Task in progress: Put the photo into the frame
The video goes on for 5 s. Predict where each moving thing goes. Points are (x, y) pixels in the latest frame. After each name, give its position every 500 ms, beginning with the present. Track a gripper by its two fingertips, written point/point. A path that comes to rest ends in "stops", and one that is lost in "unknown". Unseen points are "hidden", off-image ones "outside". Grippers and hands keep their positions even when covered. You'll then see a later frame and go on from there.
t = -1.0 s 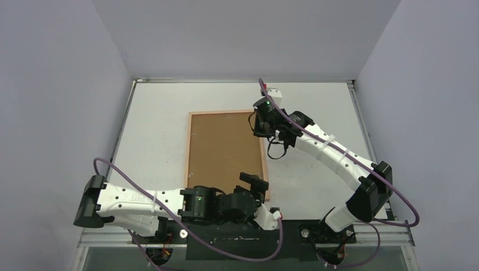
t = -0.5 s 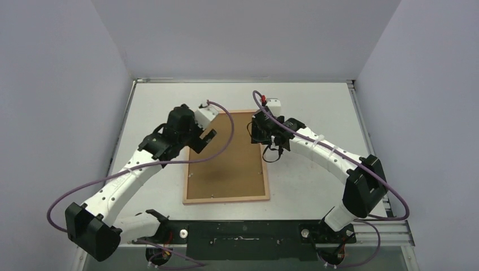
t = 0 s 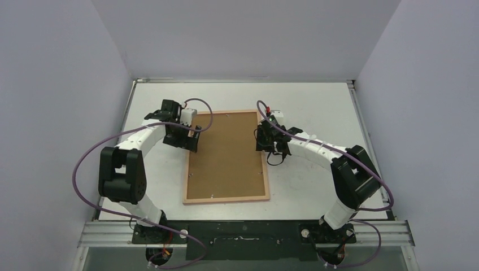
pink picture frame with photo: (226, 153) (227, 152) (230, 148) (237, 139) (232, 146) (232, 146) (232, 133) (232, 119) (232, 105) (229, 131) (234, 143)
robot's left gripper: (179, 147)/(196, 151) (185, 153)/(195, 155) (193, 139)/(194, 140) (214, 106)/(215, 107) (214, 104)/(215, 105) (216, 103)/(216, 105) (215, 102)/(215, 104) (190, 45)/(208, 65) (151, 50)/(179, 61) (134, 52)/(163, 57) (138, 61)/(165, 65)
robot's right gripper: (260, 147)/(271, 147) (260, 150)/(268, 151) (260, 147)/(269, 148) (268, 117)/(282, 117) (267, 111)/(274, 110) (264, 108)/(262, 110) (256, 110)/(256, 110) (258, 108)/(257, 107) (251, 84)/(253, 81) (227, 128)/(229, 123) (229, 168)/(229, 164)

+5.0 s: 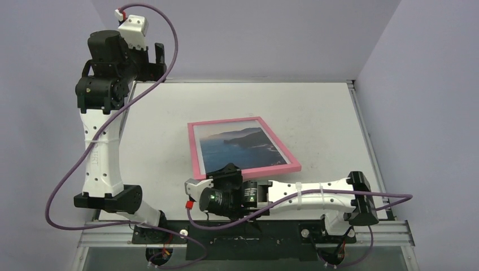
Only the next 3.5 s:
robot's left gripper: (138, 62)/(165, 66) (142, 73)/(167, 77) (149, 90)/(172, 93) (155, 96)/(177, 99) (162, 124)/(182, 126) (164, 145)/(183, 145) (160, 141)/(179, 141) (162, 139)/(182, 139)
robot's right gripper: (230, 169)/(230, 165) (235, 178)/(234, 173) (236, 186)/(235, 168) (225, 200)/(229, 179) (261, 136)/(280, 129) (318, 139)/(336, 146) (320, 139)/(338, 146) (314, 141)/(333, 146)

